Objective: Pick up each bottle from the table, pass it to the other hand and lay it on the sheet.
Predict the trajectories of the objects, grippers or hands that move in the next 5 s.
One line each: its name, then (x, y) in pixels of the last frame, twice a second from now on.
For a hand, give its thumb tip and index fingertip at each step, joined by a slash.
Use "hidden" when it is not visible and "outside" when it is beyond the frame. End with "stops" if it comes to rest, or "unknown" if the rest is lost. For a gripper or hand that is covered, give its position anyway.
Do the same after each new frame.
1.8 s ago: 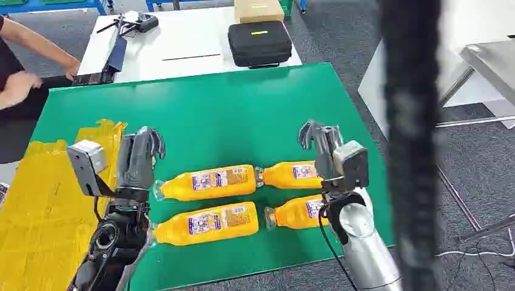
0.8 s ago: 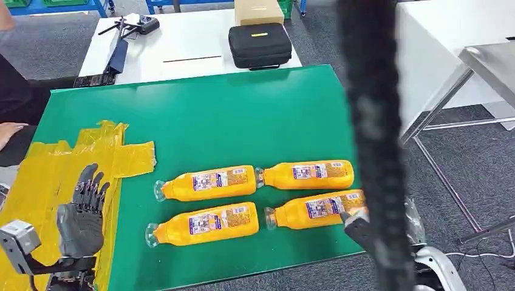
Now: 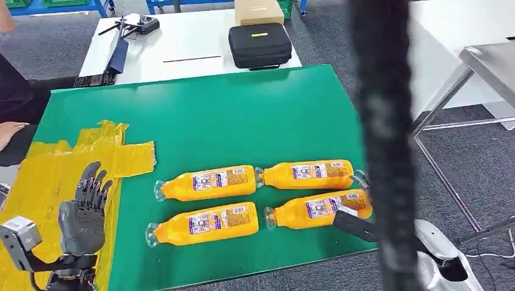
orange juice bottle: (320, 210) (320, 210) (318, 211) (312, 213) (315, 180) (306, 128) (239, 131) (172, 133) (143, 138) (142, 142) (133, 150)
left robot hand: (65, 203)/(97, 162) (62, 201)/(97, 160) (63, 196)/(98, 156) (65, 193)/(100, 156) (76, 192)/(103, 156) (101, 182)/(109, 145) (126, 162)/(121, 128) (151, 142)/(133, 111) (163, 133)/(140, 107) (164, 134)/(146, 116) (154, 141)/(138, 125)
right robot hand: (366, 217)/(354, 173) (354, 221)/(337, 178) (350, 226)/(337, 189) (341, 235)/(332, 200) (330, 215)/(337, 177) (308, 170)/(330, 134) (259, 168)/(269, 130) (209, 166)/(208, 126) (183, 170)/(180, 130) (178, 175)/(176, 135) (177, 185)/(174, 138)

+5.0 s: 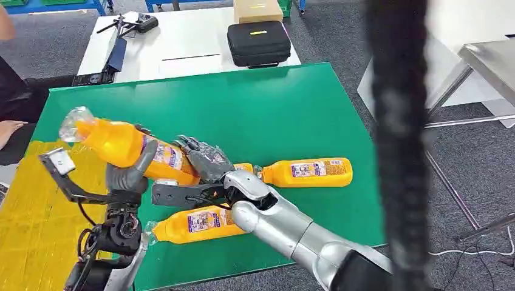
orange juice bottle: (133, 150) (60, 140) (64, 183) (85, 202) (92, 207) (99, 206) (85, 199) (57, 189) (54, 100) (83, 68) (90, 66)
orange juice bottle: (205, 224) (205, 224) (205, 224) (205, 224) (204, 223) (204, 220) (205, 217) (207, 215) (219, 209) (210, 206) (206, 157)
left robot hand: (154, 141)/(138, 125) (70, 158)/(50, 117) (91, 190)/(76, 157) (110, 207)/(101, 179) (123, 201)/(118, 171) (120, 171)/(115, 142) (89, 153)/(94, 129) (47, 153)/(69, 133) (29, 157)/(55, 139) (23, 158)/(50, 142) (39, 167)/(66, 151)
right robot hand: (177, 185)/(174, 138) (187, 204)/(185, 153) (192, 214)/(191, 166) (201, 223)/(199, 179) (215, 230)/(215, 192) (223, 231)/(225, 195) (226, 229)/(227, 195) (227, 228)/(228, 197) (237, 224)/(239, 193) (233, 230)/(236, 194) (229, 195)/(242, 157)
person's right hand: (8, 18)/(14, 29) outside (11, 123)/(21, 126) (24, 124)/(24, 133) (32, 125)/(28, 140) (31, 133)/(33, 147) (27, 147)/(35, 158) (25, 161)/(36, 172) (47, 104)/(67, 117) (79, 81)/(94, 92) (78, 70)/(89, 82)
person's left hand: (14, 131)/(27, 122) outside outside (50, 87)/(72, 80) (50, 86)/(71, 83) (51, 87)/(72, 86) (52, 88)/(72, 87) (52, 88)/(72, 87) outside (50, 83)/(69, 82) (50, 83)/(68, 82)

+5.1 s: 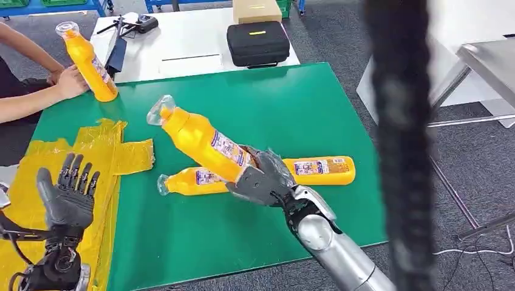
orange juice bottle: (206, 145) (211, 125) (182, 132) (145, 138) (135, 141) (134, 145) (115, 137) (86, 128) (103, 169) (117, 180) (124, 180)
left robot hand: (43, 169)/(71, 154) (109, 164)/(122, 137) (154, 148)/(134, 117) (163, 142)/(146, 118) (167, 140)/(159, 121) (165, 143)/(156, 127) (145, 137)/(122, 119) (109, 145)/(64, 111) (116, 178)/(106, 148) (132, 183)/(120, 158) (146, 170)/(124, 148)
right robot hand: (228, 186)/(244, 147) (230, 166)/(245, 129) (208, 166)/(217, 130) (183, 173)/(187, 132) (175, 175)/(177, 135) (174, 179)/(174, 139) (186, 189)/(192, 143) (215, 188)/(223, 154) (217, 186)/(224, 151) (219, 189)/(223, 155) (225, 192)/(226, 162)
person's right hand: (76, 68)/(87, 80) (76, 69)/(86, 80) (73, 65)/(85, 79) (74, 66)/(85, 79) (73, 66)/(85, 78) (73, 66)/(85, 78) (73, 65)/(84, 77) (74, 66)/(84, 78) (75, 68)/(86, 80) (70, 72)/(82, 84) (55, 108)/(70, 119)

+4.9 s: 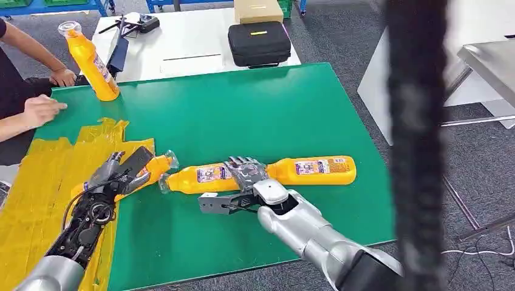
orange juice bottle: (122, 180) (130, 180) (121, 174) (100, 130) (85, 89) (86, 88) (85, 87) stops
orange juice bottle: (211, 178) (214, 179) (215, 180) (216, 188) (219, 195) (221, 196) (228, 174) (242, 121) (231, 119) (210, 119) (175, 123)
orange juice bottle: (308, 171) (311, 171) (311, 170) (313, 171) (315, 171) (316, 171) (320, 171) (327, 169) stops
left robot hand: (147, 175)/(122, 152) (141, 149)/(130, 133) (136, 141)/(130, 125) (129, 135)/(126, 116) (124, 129)/(122, 107) (122, 126)/(121, 104) (116, 133)/(118, 113) (105, 153)/(111, 136) (140, 151)/(132, 127) (166, 145)/(147, 120) (177, 135)/(155, 115)
right robot hand: (224, 191)/(225, 162) (230, 195)/(228, 164) (233, 197)/(229, 165) (237, 201)/(231, 169) (241, 206)/(233, 174) (243, 207)/(237, 177) (246, 195)/(247, 162) (253, 165)/(266, 128) (243, 163)/(257, 125) (225, 162)/(238, 124) (197, 164)/(205, 126)
person's right hand: (48, 96)/(67, 105) (83, 155)/(85, 172) (92, 155)/(87, 180) (92, 128)/(97, 148) (58, 88)/(77, 93) (10, 59)/(32, 56) outside outside outside outside outside

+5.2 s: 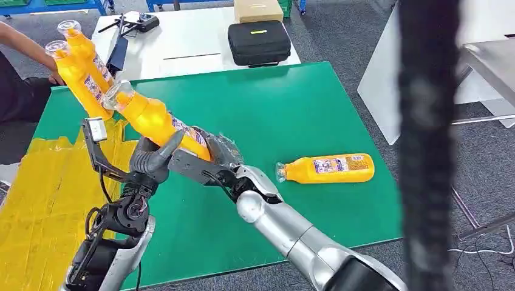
orange juice bottle: (161, 125) (161, 124) (156, 126) (126, 108) (86, 111) (94, 168) (103, 188) (111, 189) (110, 188) (102, 185) (60, 124)
left robot hand: (182, 131)/(158, 113) (185, 128)/(162, 110) (182, 129)/(164, 111) (156, 113)/(124, 99) (114, 119)/(79, 101) (113, 178)/(107, 144) (122, 191)/(116, 160) (125, 176)/(115, 149) (112, 166)/(107, 137) (101, 163)/(100, 131) (93, 159)/(94, 125)
right robot hand: (185, 165)/(192, 127) (184, 165)/(192, 128) (180, 167)/(189, 131) (187, 170)/(191, 137) (213, 170)/(215, 132) (258, 166)/(262, 114) (298, 173)/(298, 123) (322, 179)/(324, 138) (331, 180)/(334, 144) (330, 182)/(333, 150) (342, 185)/(344, 152)
person's right hand: outside outside outside (5, 15)/(11, 23) (6, 18)/(12, 28) (8, 28)/(13, 39) (17, 62)/(23, 74) (23, 108)/(31, 122) (39, 134)/(41, 150) (66, 148)/(58, 170) (59, 119)/(64, 136)

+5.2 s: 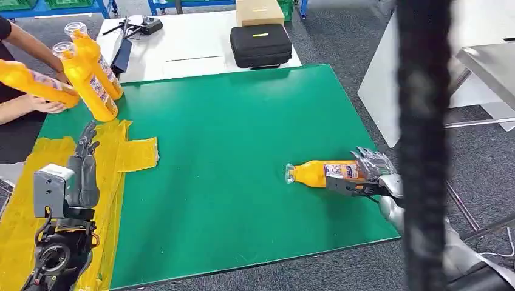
orange juice bottle: (34, 84) (65, 72) (65, 75) (61, 74) (57, 71) stops
orange juice bottle: (335, 174) (341, 175) (339, 177) (313, 164) (280, 147) (250, 131) (220, 114) (185, 113) (160, 124) (143, 132) (142, 134)
left robot hand: (90, 157)/(93, 123) (87, 155)/(91, 120) (84, 153)/(89, 116) (107, 155)/(104, 123) (135, 159)/(123, 131) (160, 155)/(146, 125) (183, 150)/(169, 116) (195, 142)/(174, 114) (186, 138)/(163, 112) (178, 137)/(157, 111) (176, 138)/(159, 118)
right robot hand: (351, 186)/(352, 152) (359, 188)/(361, 160) (359, 191)/(360, 163) (330, 188)/(335, 158) (294, 185)/(304, 152) (264, 175)/(277, 141) (235, 164)/(251, 129) (203, 165)/(220, 128) (186, 178)/(200, 137) (176, 188)/(188, 144) (175, 191)/(186, 146)
person's right hand: (47, 95)/(64, 107) (59, 84)/(71, 97) (62, 87)/(72, 96) (60, 86)/(70, 94) (56, 83)/(67, 91) stops

